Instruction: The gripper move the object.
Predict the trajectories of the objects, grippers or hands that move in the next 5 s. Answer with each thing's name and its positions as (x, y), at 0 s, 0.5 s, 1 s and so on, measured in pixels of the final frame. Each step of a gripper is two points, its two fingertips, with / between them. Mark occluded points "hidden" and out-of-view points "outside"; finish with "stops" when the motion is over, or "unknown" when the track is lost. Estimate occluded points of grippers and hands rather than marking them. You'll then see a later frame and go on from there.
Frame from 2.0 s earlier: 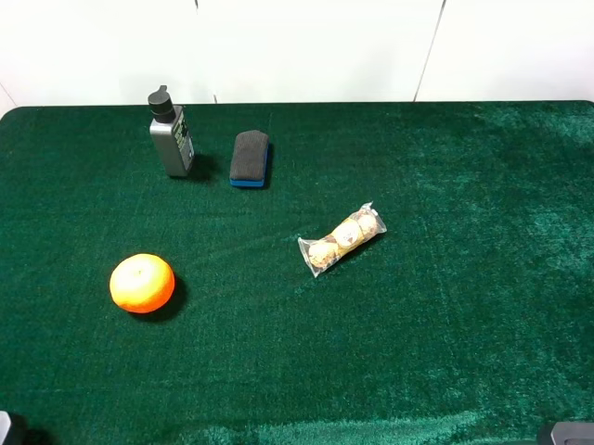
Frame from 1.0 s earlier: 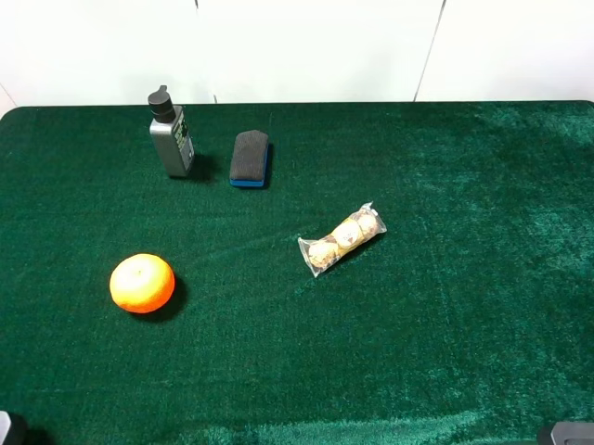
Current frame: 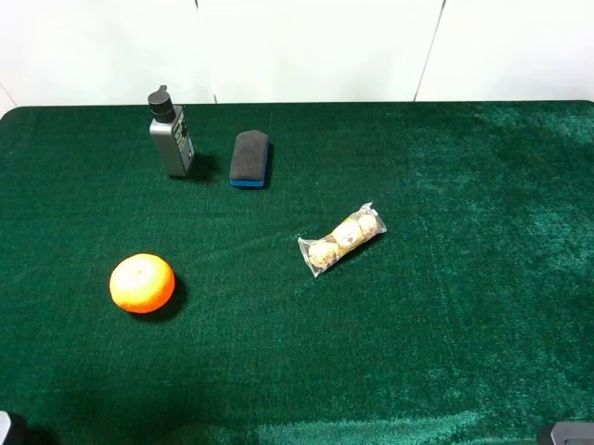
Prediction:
orange fruit: (142, 284) (142, 284) (142, 284) (142, 284) (142, 284) (142, 284) (142, 284) (142, 284) (140, 283) (141, 277) (146, 246)
black robot gripper: outside (37, 244)/(35, 238) (98, 259)/(95, 255) (133, 281)/(121, 272) (155, 294)/(115, 266) (165, 299)/(112, 264) (168, 300)/(111, 265) (170, 301)/(112, 266) (166, 301)/(117, 270) (167, 296)/(118, 264) (174, 267)/(120, 236)

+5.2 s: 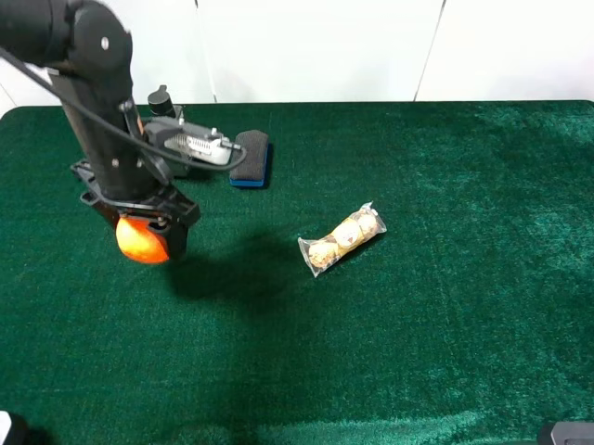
orange fruit: (148, 234) (170, 185) (207, 158) (259, 175) (315, 202) (365, 228) (379, 254) (385, 270) (389, 280) stops
black robot gripper: (176, 256)/(122, 225) (202, 207)/(142, 178) (239, 183)/(178, 152) (289, 201)/(231, 166) (343, 229)/(289, 191) (389, 255)/(340, 215) (400, 276)/(355, 238) (405, 292)/(361, 254) (410, 304)/(362, 259) (417, 311)/(359, 254) (427, 297)/(366, 237)

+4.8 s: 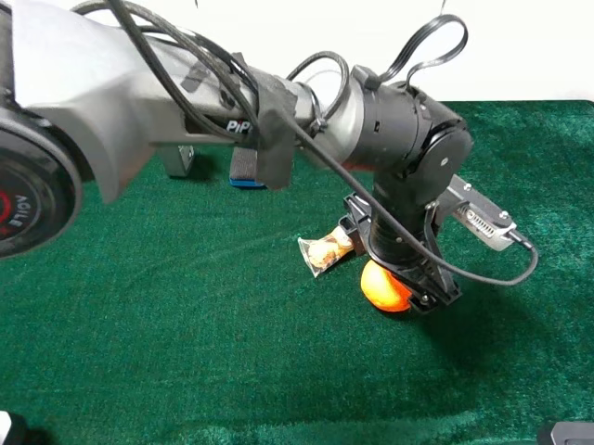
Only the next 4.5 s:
black robot gripper: (420, 311)/(359, 252) (438, 278)/(375, 214) (454, 230)/(384, 163) (404, 181)/(325, 115) (312, 145)/(227, 80) outside outside outside outside outside

